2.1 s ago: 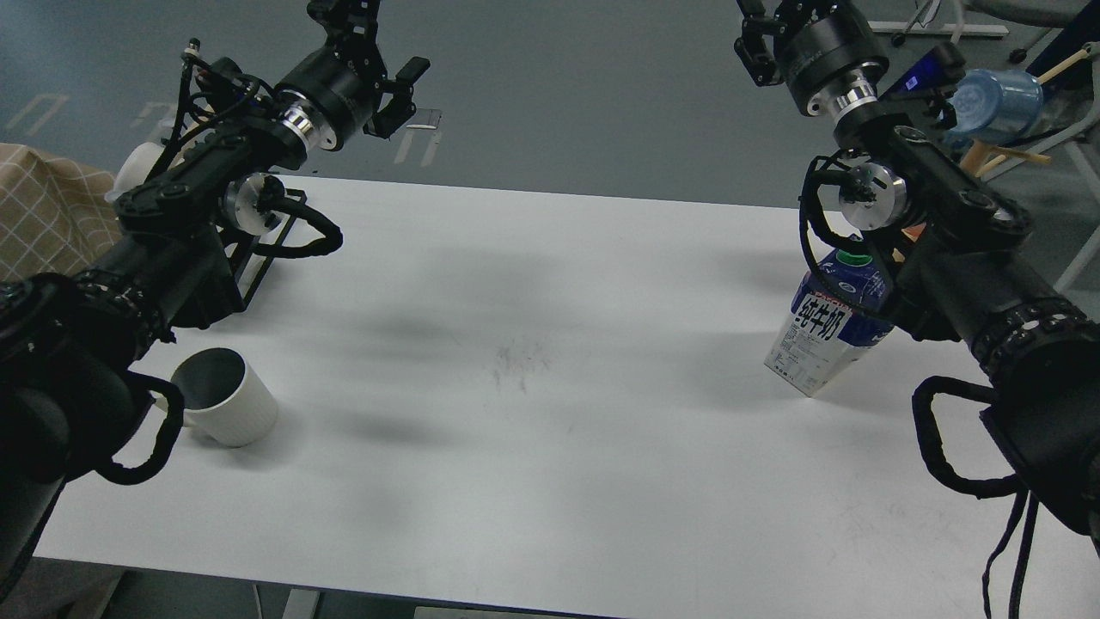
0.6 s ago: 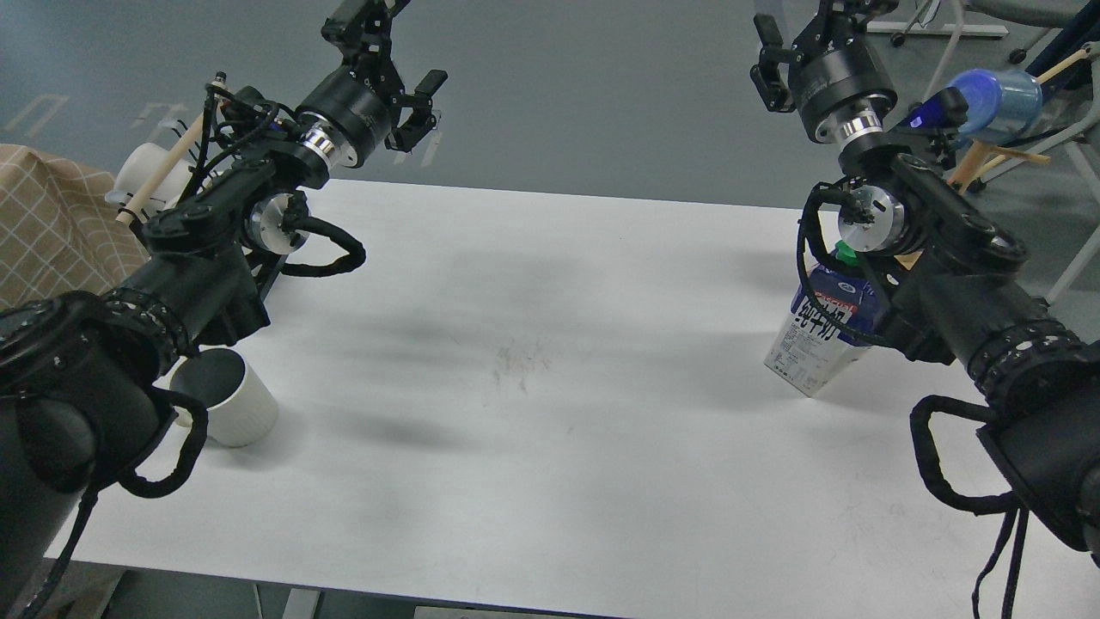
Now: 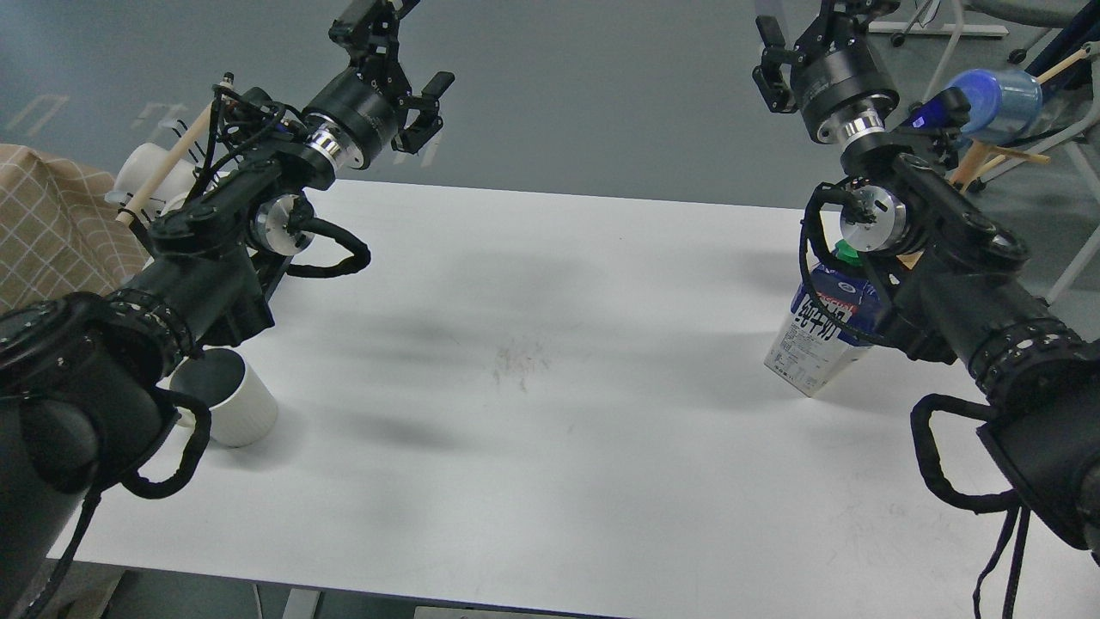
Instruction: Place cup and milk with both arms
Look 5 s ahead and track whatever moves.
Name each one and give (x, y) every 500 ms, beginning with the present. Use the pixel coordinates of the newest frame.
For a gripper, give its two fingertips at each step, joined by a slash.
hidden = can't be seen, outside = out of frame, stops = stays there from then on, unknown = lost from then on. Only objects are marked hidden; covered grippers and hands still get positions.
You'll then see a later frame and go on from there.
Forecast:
white mug with dark interior: (222, 397) (222, 397) (222, 397) (222, 397) (222, 397) (222, 397) (222, 393) (222, 389) (317, 355) (413, 349) (510, 342)
robot's left gripper: outside/(443, 73) (421, 3)/(452, 77) outside/(439, 68) (367, 105)/(331, 131) (209, 312)/(150, 287) (213, 370)/(155, 352) (178, 378)/(178, 378) (186, 371)/(186, 371) (329, 276)/(329, 276) (485, 302)/(485, 302) (498, 309)/(498, 309)
robot's right gripper: outside/(763, 14) outside/(763, 15) outside/(759, 14) outside/(755, 12) outside/(748, 17) outside/(744, 21) outside/(744, 21) outside/(744, 23) outside outside outside

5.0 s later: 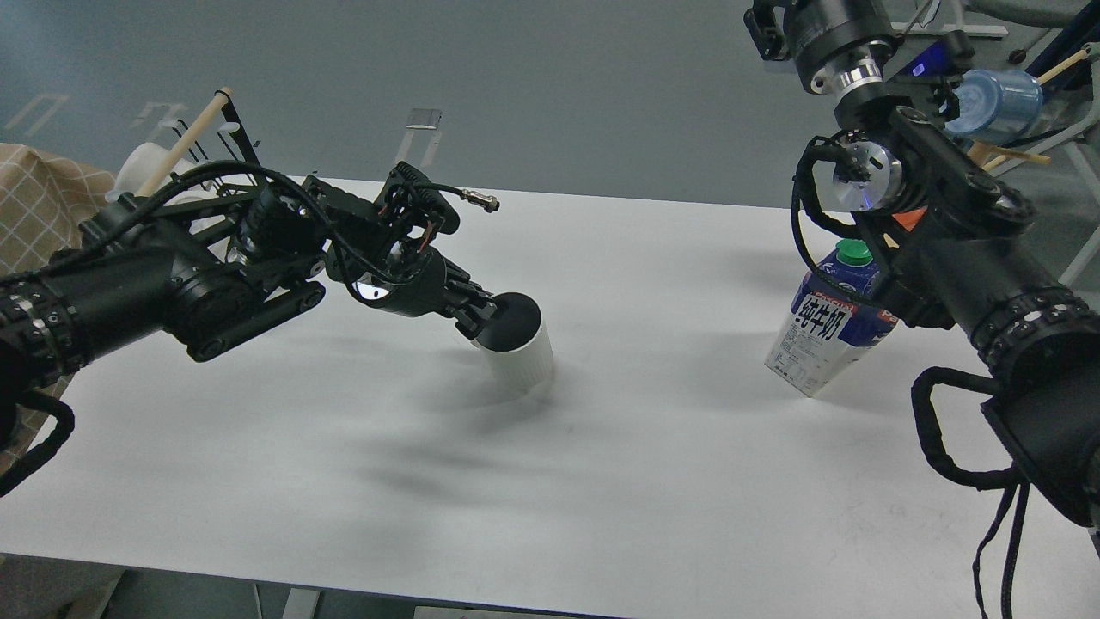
blue and white milk carton: (832, 320) (832, 320) (832, 320) (832, 320) (832, 320) (832, 320) (832, 319) (832, 316) (725, 272) (636, 285) (609, 301)
robot's left gripper: (498, 309)/(498, 309) (493, 345)/(464, 306) (511, 232)/(470, 192) outside/(495, 6) outside outside outside outside outside outside outside/(463, 9)
robot's right gripper: outside outside outside outside (966, 197)/(1038, 156) (912, 361)/(970, 329) (859, 325)/(902, 299) (852, 305)/(852, 305) (744, 249)/(744, 249) (654, 278)/(654, 278) (620, 303)/(620, 303)

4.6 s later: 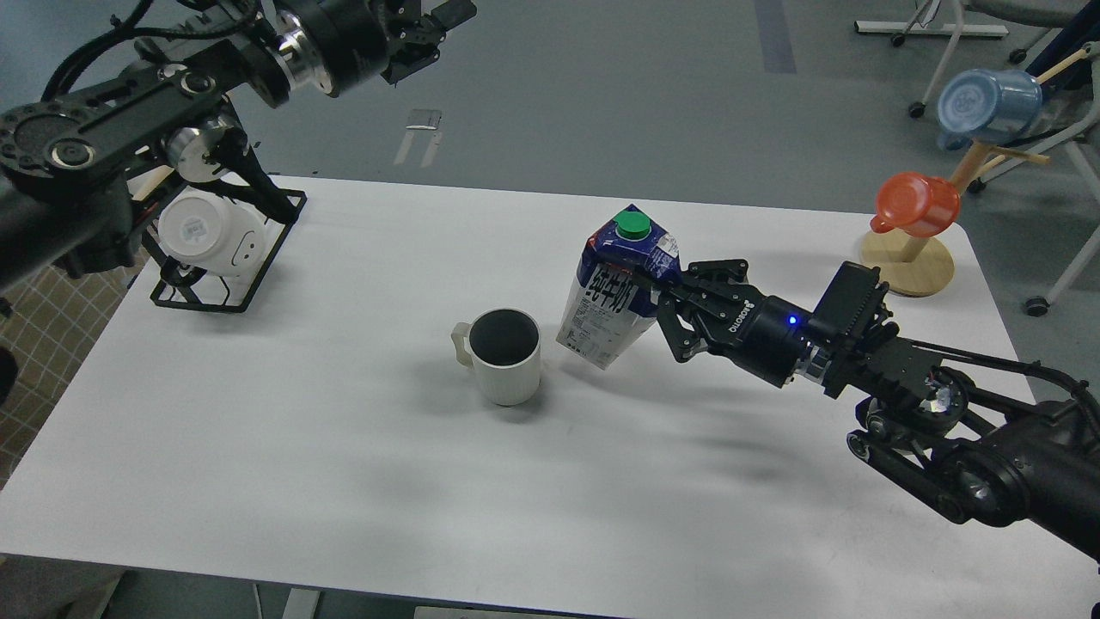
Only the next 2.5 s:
blue and white milk carton: (615, 289) (606, 306) (598, 314) (585, 313) stops
robot's left gripper: outside/(464, 1) outside/(463, 10) outside/(463, 11) outside/(461, 11) outside/(452, 13) outside
robot's right gripper: (638, 280)/(638, 280) (619, 305)/(619, 305) (609, 329)/(637, 296) (636, 332)/(668, 288) (817, 140)/(868, 112) outside

